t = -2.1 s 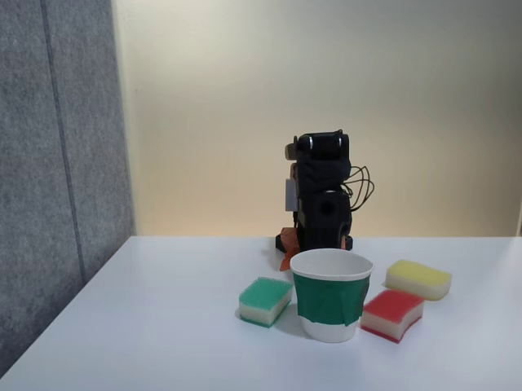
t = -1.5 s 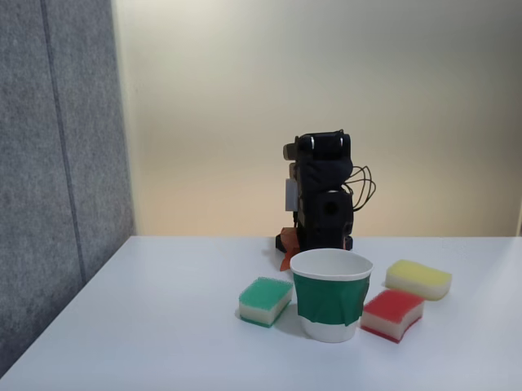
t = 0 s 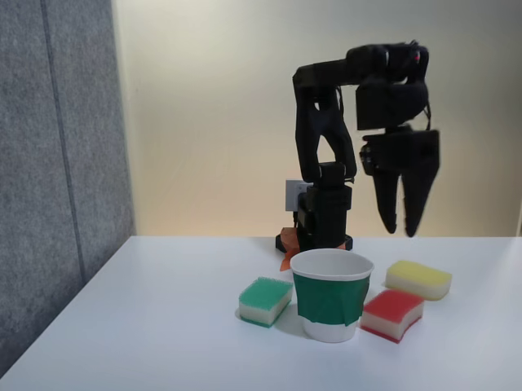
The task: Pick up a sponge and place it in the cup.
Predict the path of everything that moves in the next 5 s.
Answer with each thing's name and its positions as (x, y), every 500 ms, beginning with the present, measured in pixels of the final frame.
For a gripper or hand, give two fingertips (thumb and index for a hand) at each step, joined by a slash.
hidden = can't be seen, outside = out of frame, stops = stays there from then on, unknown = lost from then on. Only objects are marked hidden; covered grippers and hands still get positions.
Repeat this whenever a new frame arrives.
red and white sponge: (392, 314) (392, 314) (392, 314) (405, 315) (416, 299) (407, 239) (371, 224) (338, 244) (330, 283) stops
black robot gripper: (391, 233)/(410, 236) (349, 249)/(423, 266) (356, 283)/(424, 307) (381, 294)/(421, 310) (401, 288)/(419, 297) (393, 232)/(409, 241) (359, 222)/(371, 232) (328, 233)/(339, 239) (320, 247)/(338, 241) (342, 222)/(349, 225) (340, 249)/(346, 252)

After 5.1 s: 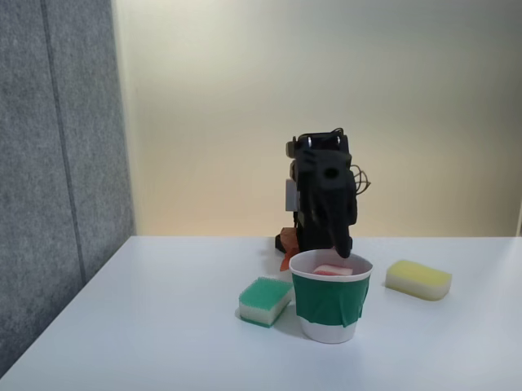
red and white sponge: (331, 287) (331, 287) hidden hidden (306, 283) stops
green and white paper cup: (329, 295) (318, 292) (304, 291) stops
green and white sponge: (266, 301) (261, 300) (254, 299) stops
black robot gripper: (339, 254)/(346, 257) (342, 255)/(347, 259) (340, 267)/(346, 271) (331, 270)/(337, 274) (324, 270)/(330, 273) stops
human hand: outside outside outside (400, 270)/(329, 252) (351, 241)/(302, 229) outside outside outside outside outside outside

